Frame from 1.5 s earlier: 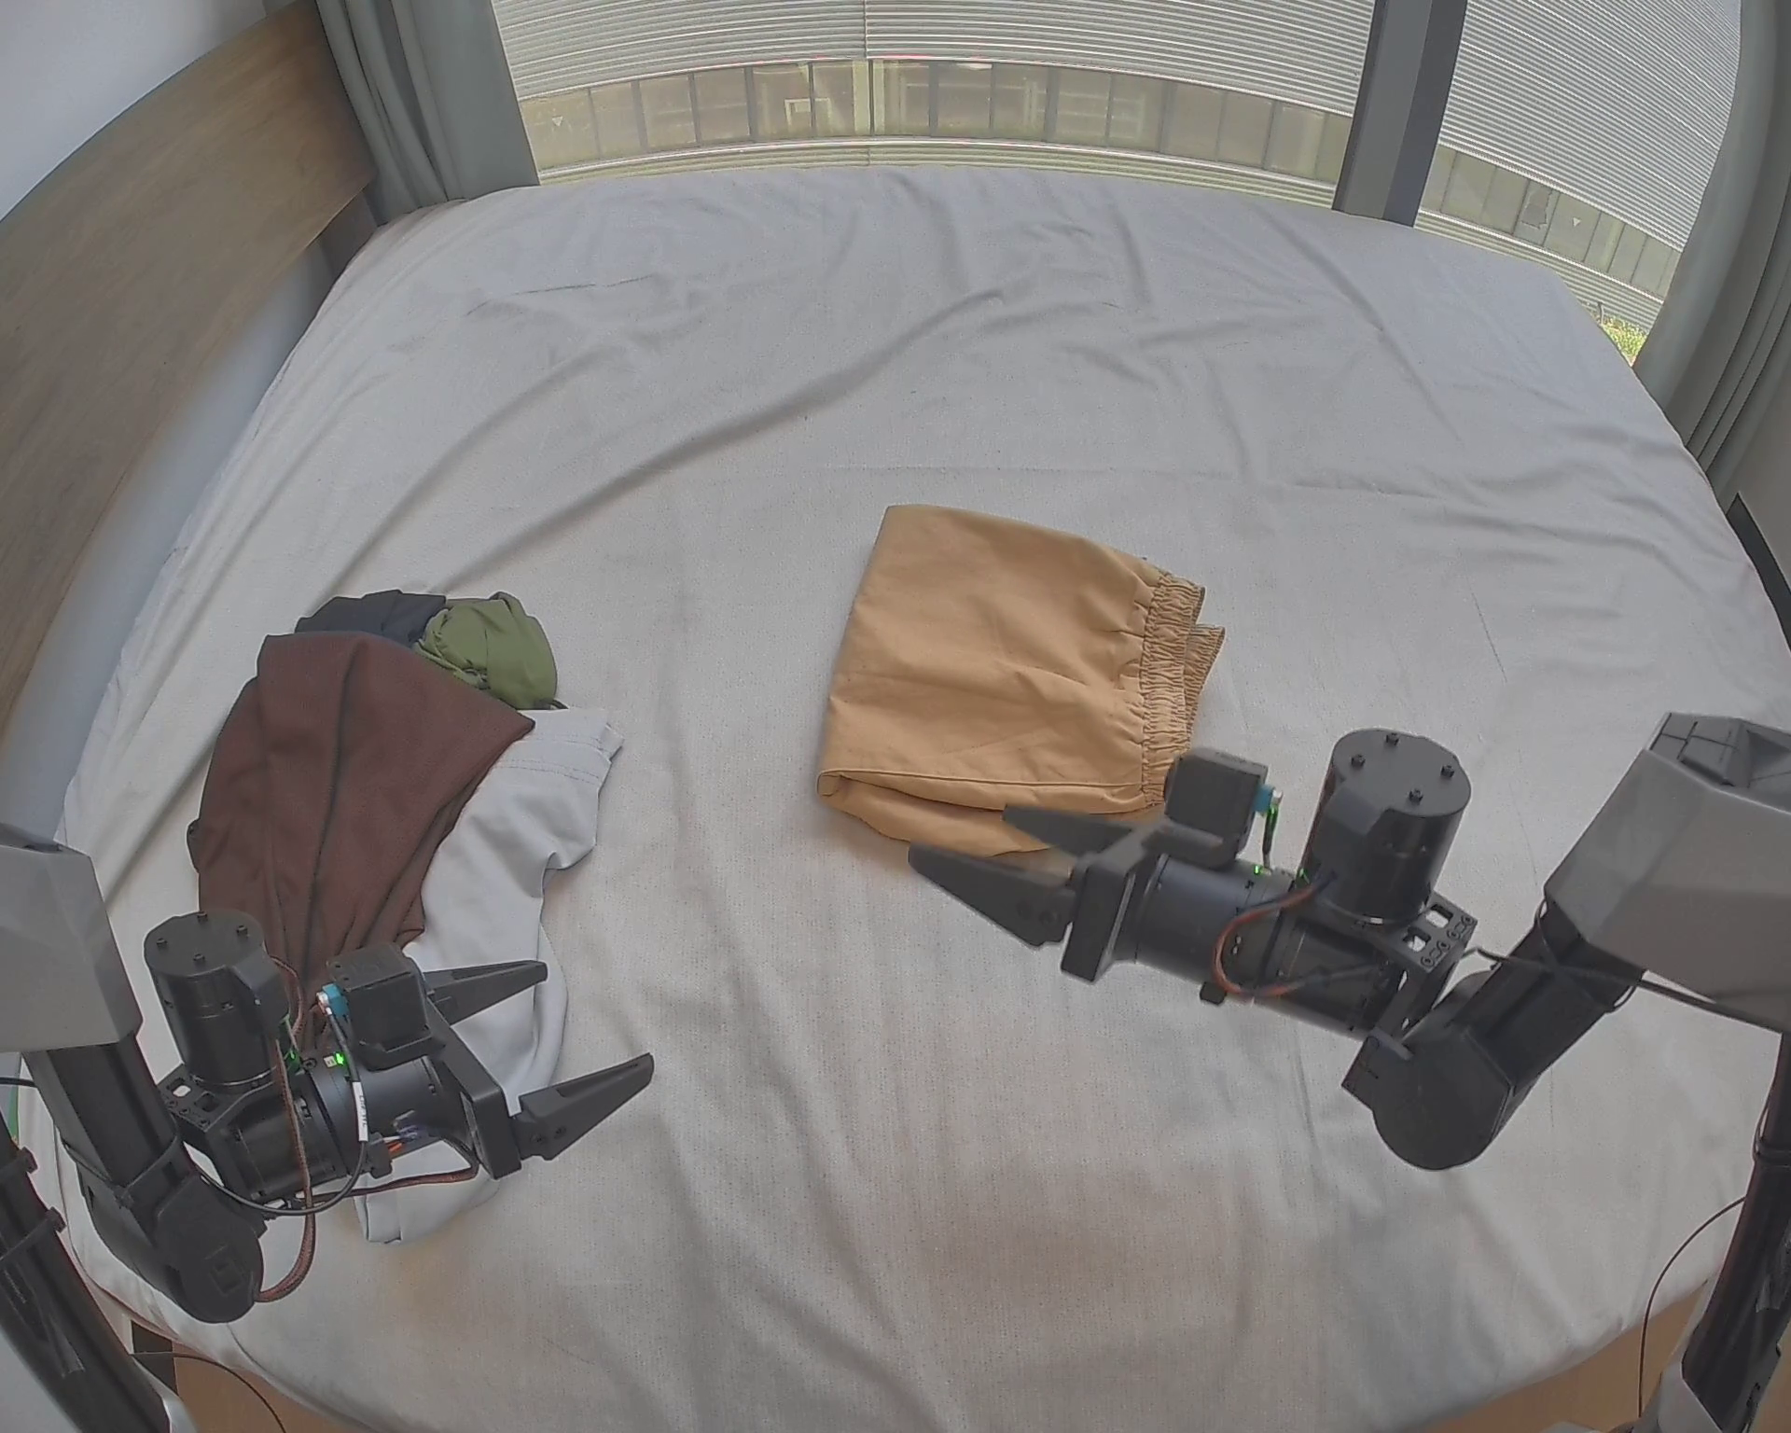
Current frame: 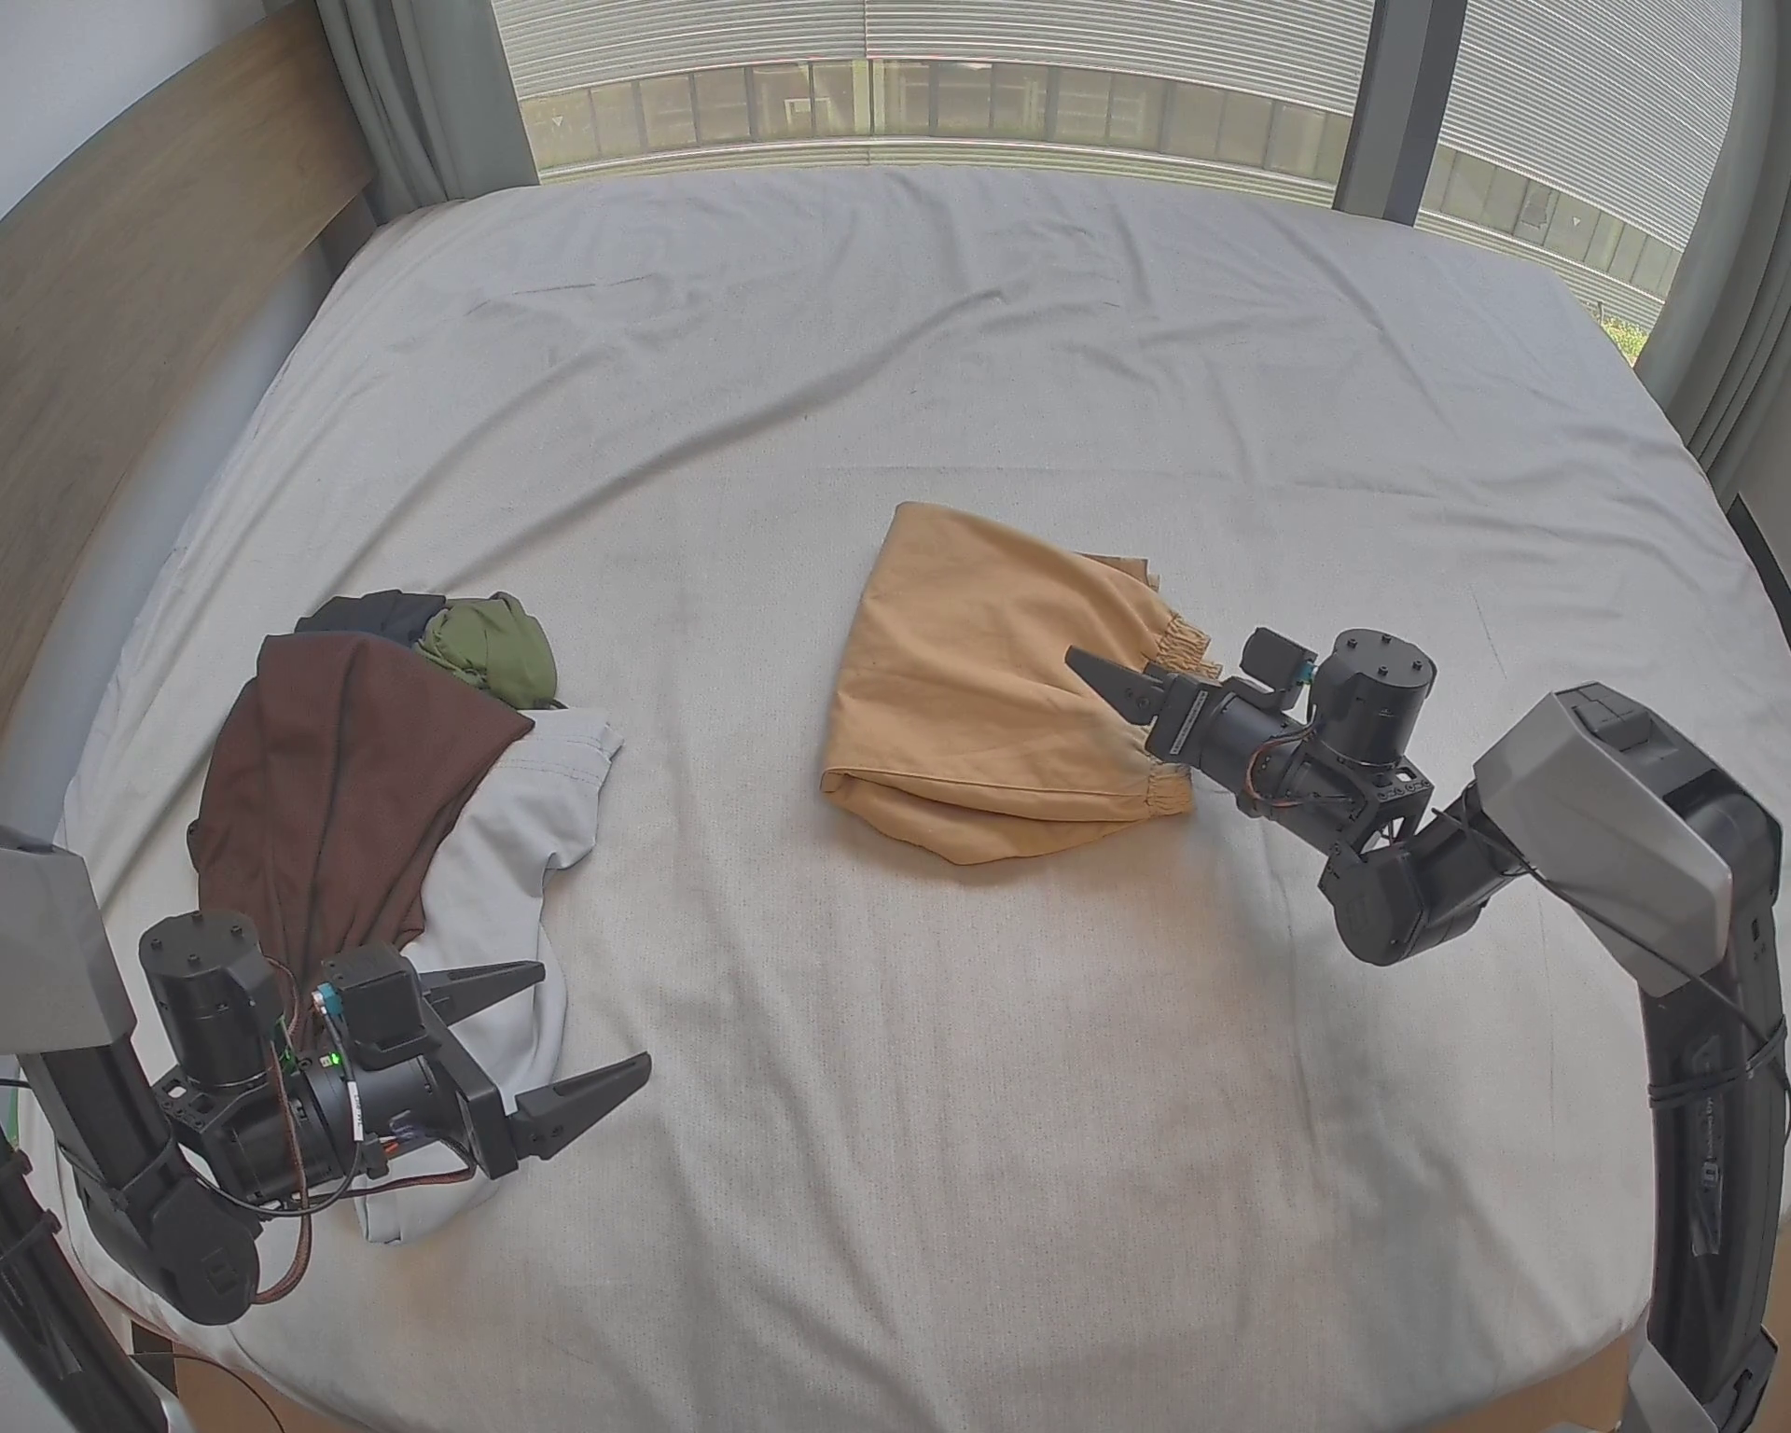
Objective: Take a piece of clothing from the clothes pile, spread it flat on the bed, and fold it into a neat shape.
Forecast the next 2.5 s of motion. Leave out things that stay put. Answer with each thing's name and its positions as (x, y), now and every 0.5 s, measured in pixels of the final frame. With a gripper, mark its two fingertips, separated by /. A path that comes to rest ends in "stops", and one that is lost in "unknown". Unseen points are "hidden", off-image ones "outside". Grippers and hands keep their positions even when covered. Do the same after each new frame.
robot's left gripper: (543, 969)/(643, 1061) (522, 889)/(625, 992) (328, 854)/(435, 964) (188, 1091)/(290, 1213) (116, 1176)/(233, 1295) (84, 1200)/(214, 1271)
robot's right gripper: (1075, 647)/(1150, 664) (1193, 607)/(1283, 603) (1604, 635)/(1653, 606) (1787, 1022)/outside (1716, 1161)/outside (1691, 1193)/(1785, 1127)

